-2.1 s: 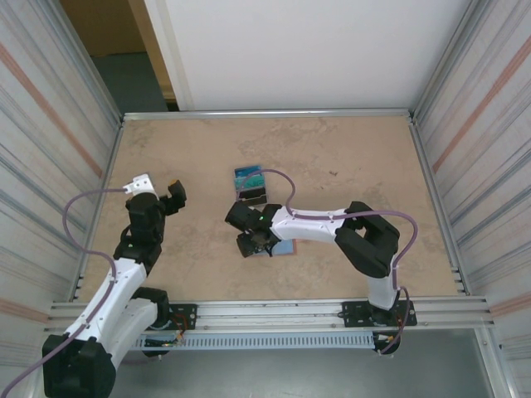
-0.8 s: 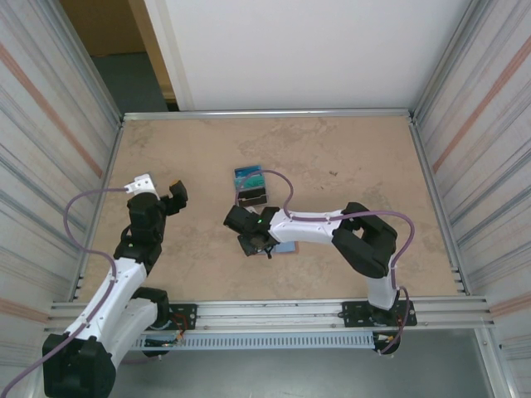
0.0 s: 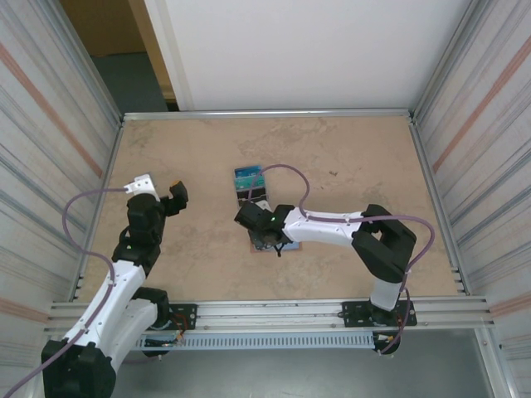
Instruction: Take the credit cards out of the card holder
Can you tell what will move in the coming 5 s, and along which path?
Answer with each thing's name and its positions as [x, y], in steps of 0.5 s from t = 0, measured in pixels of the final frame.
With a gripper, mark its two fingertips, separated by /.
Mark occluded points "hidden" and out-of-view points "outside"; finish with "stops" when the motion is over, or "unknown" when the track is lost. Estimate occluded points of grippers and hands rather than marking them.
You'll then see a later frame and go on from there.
robot's left gripper: [146, 191]/[175, 182] [158, 188]/[189, 184] [187, 192]/[218, 197] [217, 202]/[245, 214] [220, 206]/[249, 215] [217, 210]/[246, 217] [216, 211]/[244, 218] [215, 214]/[243, 221] stops
robot's right gripper: [261, 237]/[269, 234] [275, 233]/[285, 230] [292, 230]/[304, 230] [301, 225]/[315, 227] [293, 219]/[304, 222] [272, 225]/[280, 226] [273, 231]/[281, 232] [269, 233]/[277, 233] [267, 234]/[275, 233] [265, 233]/[274, 233] [259, 242]/[267, 242]

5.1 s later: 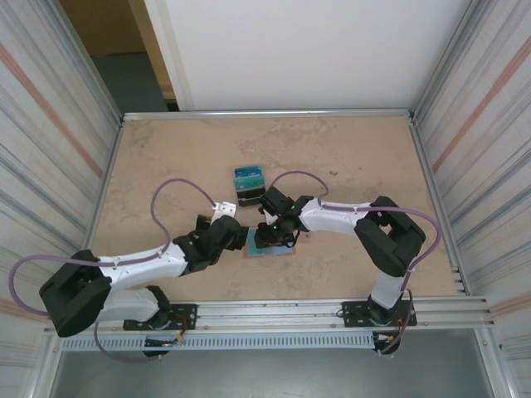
robot's left gripper: [213, 217]/[241, 225] [214, 220]/[243, 228] [220, 223]/[247, 234] [222, 224]/[249, 236] [221, 227]/[247, 239] [218, 228]/[245, 240] [218, 229]/[244, 240] [218, 228]/[245, 240] [217, 228]/[244, 240] [222, 221]/[249, 234] [225, 218]/[251, 231]
robot's right gripper: [259, 244]/[267, 243] [266, 241]/[274, 240] [266, 236]/[273, 236] [264, 233]/[271, 234] [262, 234]/[266, 236] [261, 234]/[262, 234] [261, 235]/[262, 235] [267, 237]/[267, 237] [272, 236]/[272, 236] [274, 236]/[275, 236] [269, 234]/[274, 235]

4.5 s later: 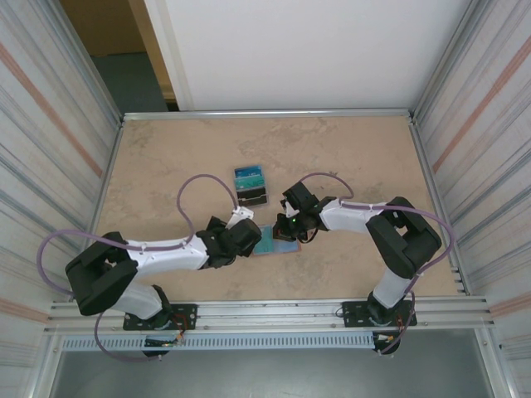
teal VIP credit card: [263, 240] [264, 240] [265, 239] [265, 239] [264, 239] [263, 238] [267, 237] [271, 236] [273, 235] [275, 235] [277, 234]
robot's left gripper: [222, 221]/[249, 233] [225, 218]/[251, 231] [227, 217]/[252, 231] [227, 218]/[252, 231] [227, 218]/[252, 230] [224, 218]/[250, 231] [224, 218]/[250, 231] [225, 219]/[250, 232] [236, 212]/[260, 228] stops
robot's right gripper: [274, 236]/[275, 236] [269, 234]/[274, 235] [268, 233]/[273, 234] [271, 235]/[275, 236] [270, 235]/[274, 237] [270, 234]/[270, 235] [274, 233]/[275, 233] [280, 231]/[281, 231] stops

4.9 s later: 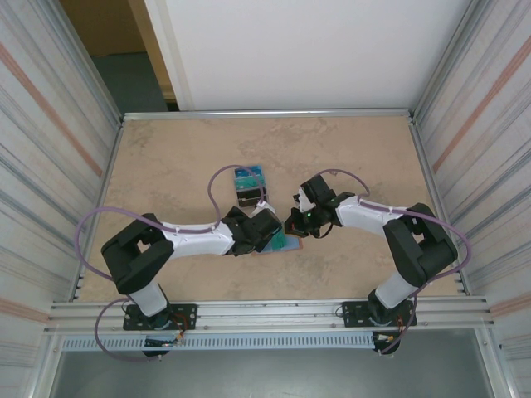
teal VIP credit card: [276, 235] [280, 233] [283, 231] [277, 223] [270, 227] [272, 231] [268, 221] [265, 214] [264, 212] [268, 217] [271, 222]
robot's left gripper: [239, 214]/[262, 231] [240, 214]/[264, 230] [233, 210]/[258, 225] [217, 189]/[246, 205] [250, 209]/[260, 229] [267, 228]/[267, 229] [261, 222]/[261, 223] [254, 216]/[254, 217] [257, 215]/[257, 215] [248, 200]/[255, 217] [263, 206]/[266, 220]
robot's right gripper: [285, 231]/[285, 231] [277, 230]/[280, 231] [284, 228]/[284, 228] [278, 220]/[278, 220] [270, 225]/[270, 225] [274, 229]/[274, 229] [286, 220]/[297, 207] [282, 217]/[289, 208] [269, 214]/[270, 213] [276, 219]/[276, 218] [278, 227]/[278, 227]

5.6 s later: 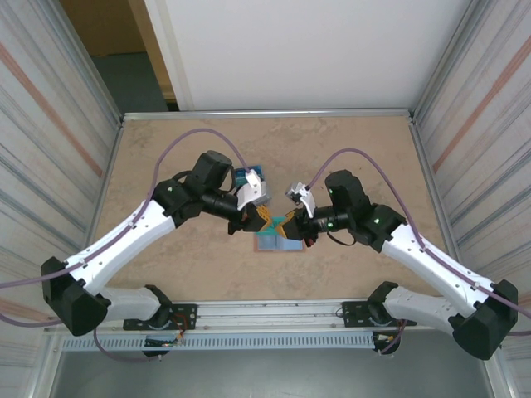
teal VIP credit card: [270, 226] [265, 207] [253, 178] [251, 180] stops
robot's left gripper: [271, 220]/[271, 222] [263, 202]/[263, 202] [252, 175]/[252, 175] [252, 175]/[252, 176] [252, 175]/[253, 176] [249, 168]/[251, 174] [224, 151]/[243, 172] [184, 176]/[214, 185] [175, 186]/[206, 190] stops
robot's right gripper: [276, 227]/[276, 227] [279, 222]/[293, 205] [285, 209]/[309, 197] [295, 200]/[322, 192] [296, 200]/[323, 193] [294, 199]/[321, 193] [287, 218]/[308, 216] [262, 230]/[277, 227] [258, 239]/[272, 235] stops

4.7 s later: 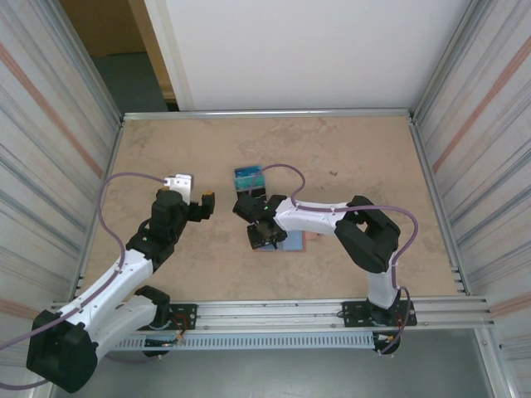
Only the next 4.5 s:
robot's left gripper: [176, 188]/[207, 191] [176, 188]/[207, 191] [177, 187]/[208, 191] [177, 186]/[209, 190] [181, 187]/[213, 193] [186, 187]/[217, 195] [206, 195]/[235, 209] [216, 202]/[243, 218] [217, 207]/[244, 222] [225, 220]/[251, 235]
robot's right gripper: [258, 240]/[272, 236] [261, 239]/[271, 236] [269, 236]/[277, 234] [261, 246]/[264, 245] [264, 246]/[270, 243] [282, 241]/[289, 239] [294, 241]/[302, 240] [294, 235]/[301, 234] [288, 230]/[294, 229] [286, 221]/[291, 221]

